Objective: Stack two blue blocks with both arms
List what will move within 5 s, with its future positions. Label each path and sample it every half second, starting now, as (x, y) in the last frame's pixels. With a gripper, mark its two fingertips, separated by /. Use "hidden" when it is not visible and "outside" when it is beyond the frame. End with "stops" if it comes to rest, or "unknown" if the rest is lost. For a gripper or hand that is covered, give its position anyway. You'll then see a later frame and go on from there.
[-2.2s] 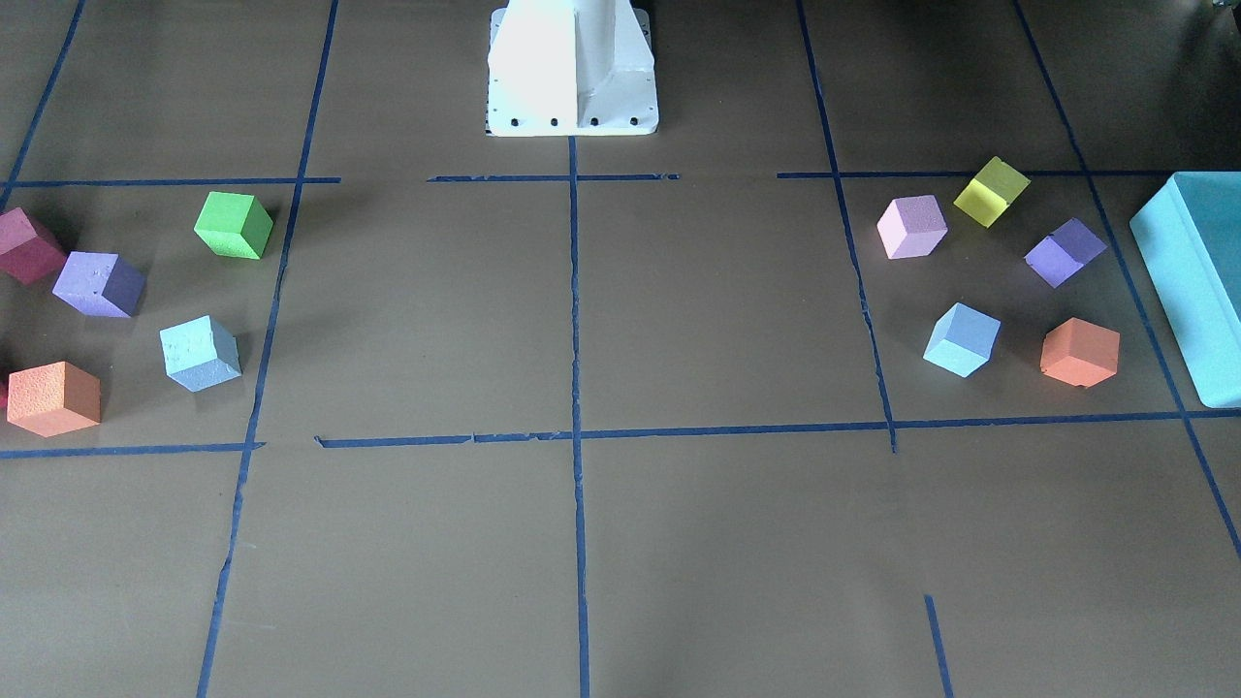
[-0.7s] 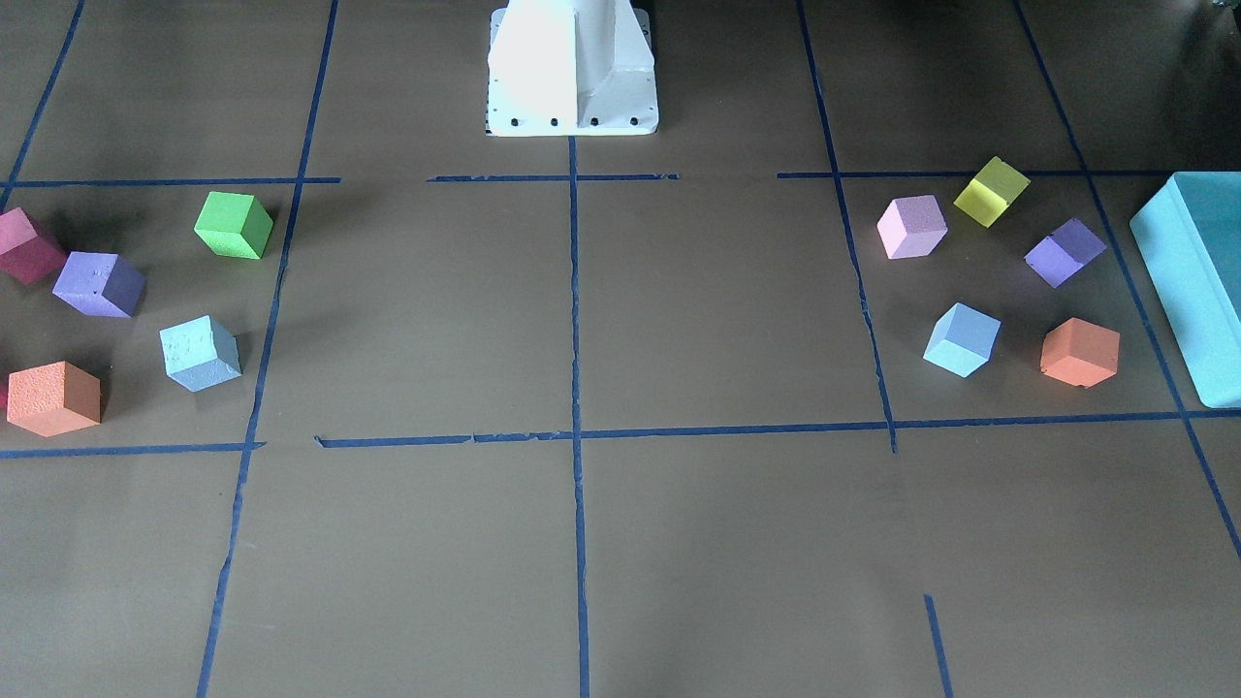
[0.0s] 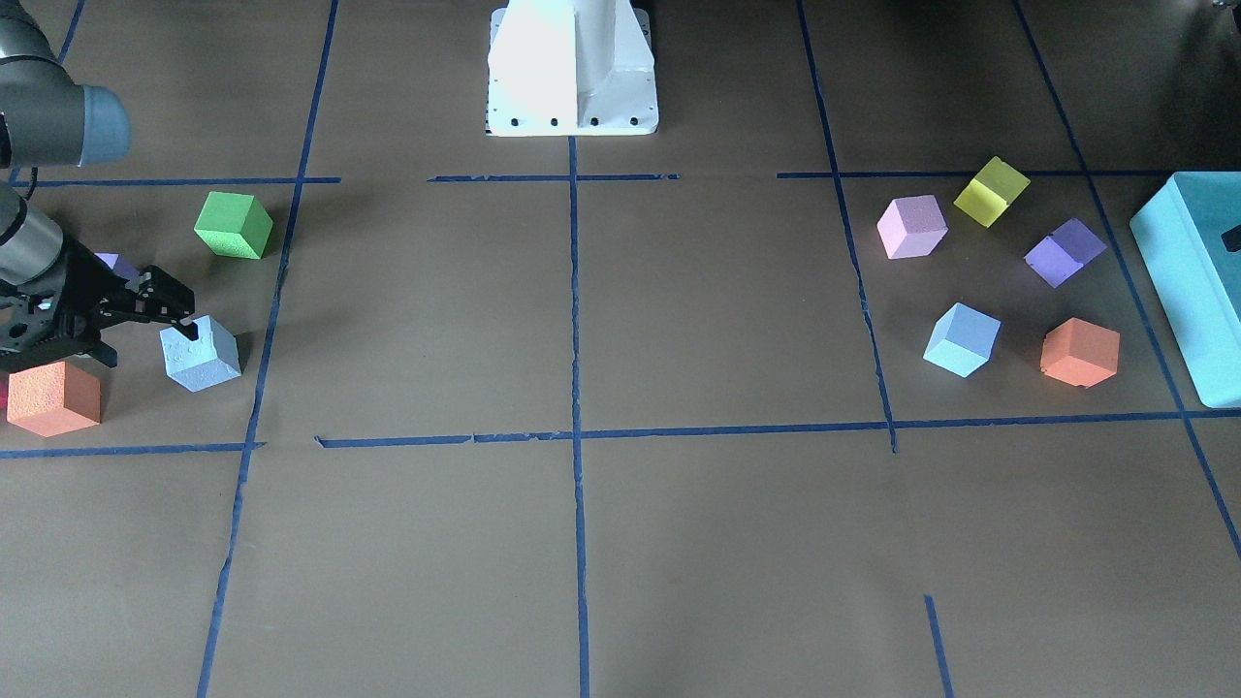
light blue block: (200, 353) (240, 354) (281, 355) (321, 357) (398, 351) (478, 346) (557, 340) stops
robot's left gripper: outside/(1229, 246) outside/(1227, 239) outside/(1227, 236) outside/(1223, 234) outside/(1218, 231) outside/(1217, 231) outside/(1217, 230) outside/(1217, 230) outside/(1213, 232) (1159, 279)/(1098, 251) (1042, 329)/(977, 293)
robot's right gripper: (193, 336)/(118, 360) (220, 340)/(148, 362) (234, 349)/(169, 368) (324, 357)/(283, 369) (540, 340)/(499, 343) (596, 349)/(557, 345) (590, 347)/(552, 344) (588, 345)/(548, 343) (599, 317)/(529, 315) (459, 220)/(379, 225) (369, 231)/(288, 234)

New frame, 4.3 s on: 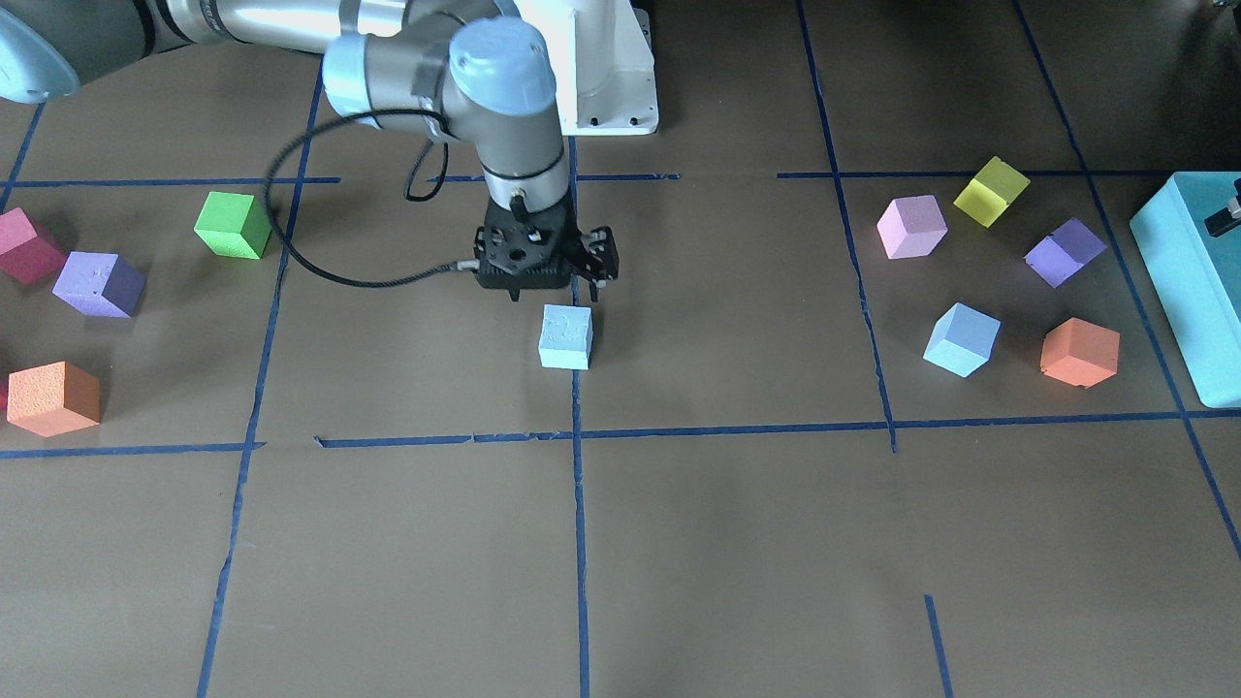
light blue block: (962, 339) (962, 339) (962, 339) (962, 339) (962, 339) (948, 342) (922, 347) (806, 347) (709, 331) (612, 316) (563, 307)
robot's left gripper: (1229, 260)/(1168, 237) (1063, 313)/(998, 279) (1030, 349)/(968, 313) (1014, 353)/(952, 319) (998, 349)/(938, 316) (987, 355)/(930, 323) (960, 357)/(922, 335) (826, 353)/(786, 342) (654, 301)/(612, 294) (600, 304)/(558, 299) (588, 315)/(548, 310)
robot's right gripper: (522, 241)/(444, 246) (384, 226)/(304, 229) (366, 241)/(286, 243) (363, 248)/(284, 251) (362, 251)/(283, 254) (364, 254)/(285, 255) (365, 255)/(288, 256) (305, 272)/(223, 273) (203, 282)/(115, 286) (175, 281)/(87, 286) (173, 281)/(85, 285)

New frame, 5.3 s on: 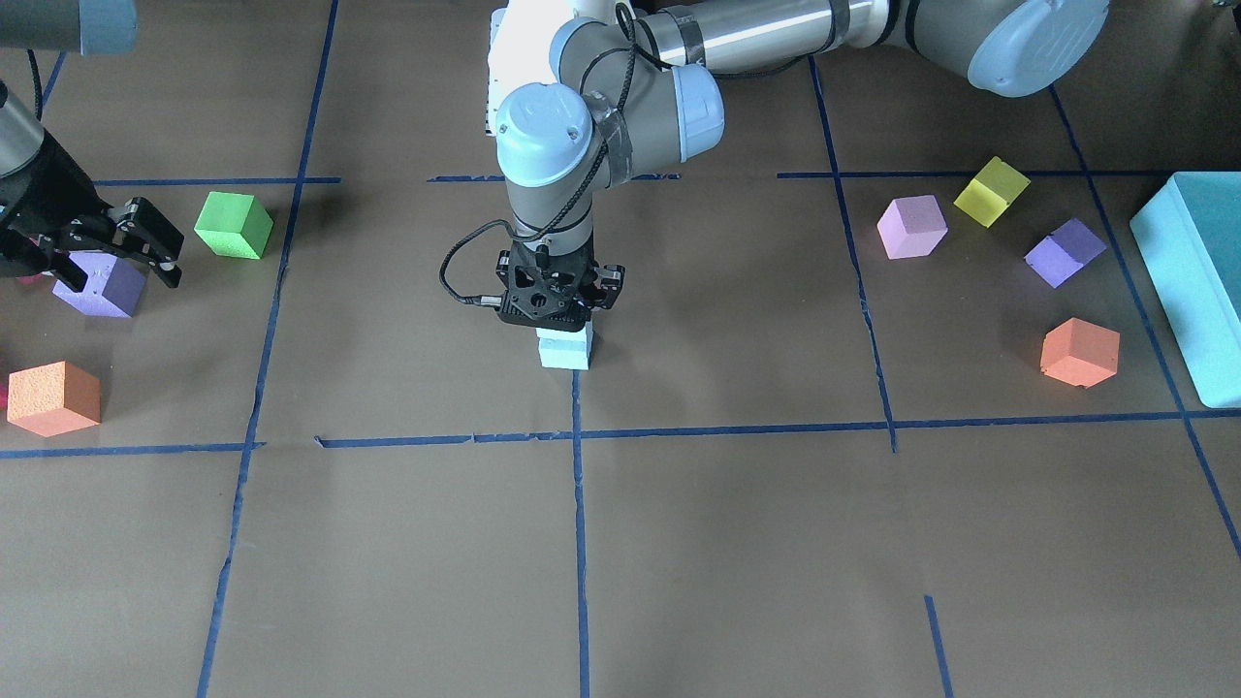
robot's left gripper: (585, 316)/(545, 310) (587, 320)/(547, 314) (583, 324)/(543, 318) (583, 325)/(543, 319) (588, 329)/(526, 317) (613, 347)/(536, 333) (769, 316)/(687, 294) (1071, 305)/(987, 273) outside/(1206, 247) outside/(1233, 230) outside/(1236, 223)
robot's right gripper: (173, 281)/(85, 285) (173, 282)/(86, 286) (174, 290)/(87, 295) (173, 294)/(87, 298) (173, 294)/(87, 299) (170, 292)/(83, 297) (111, 288)/(22, 297) outside outside stops

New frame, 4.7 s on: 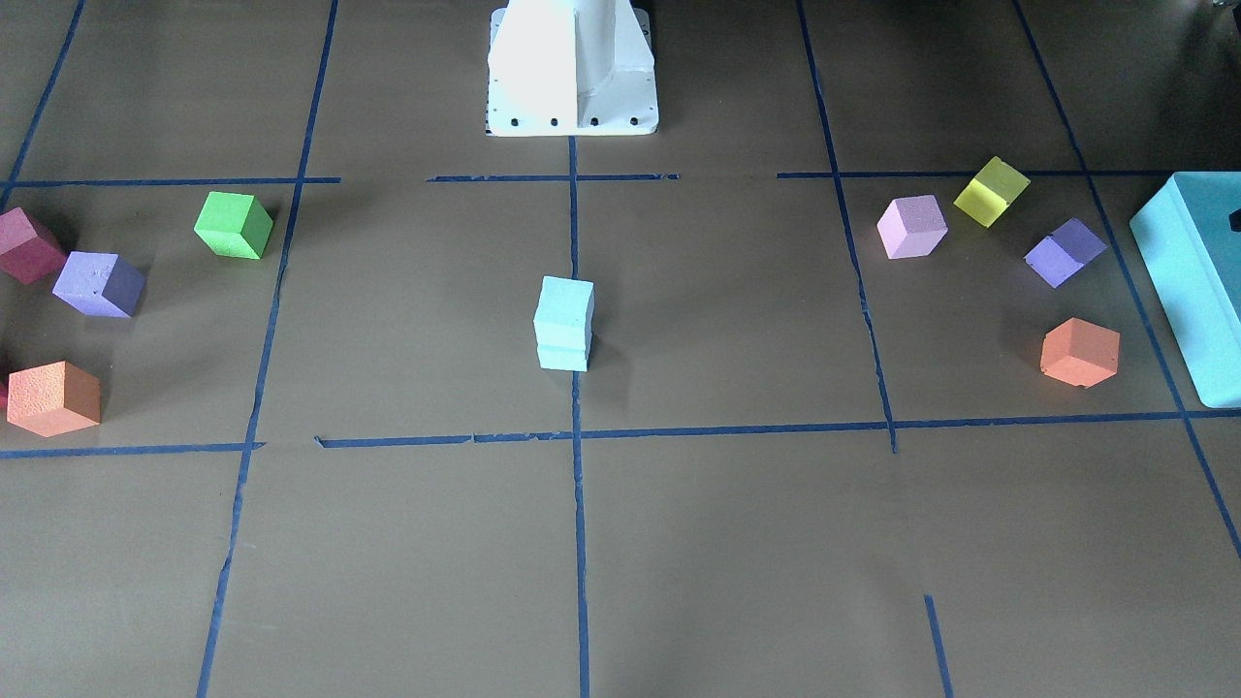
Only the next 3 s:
robot's left gripper: outside/(1236, 227) outside/(1235, 219) outside/(1227, 193) stops

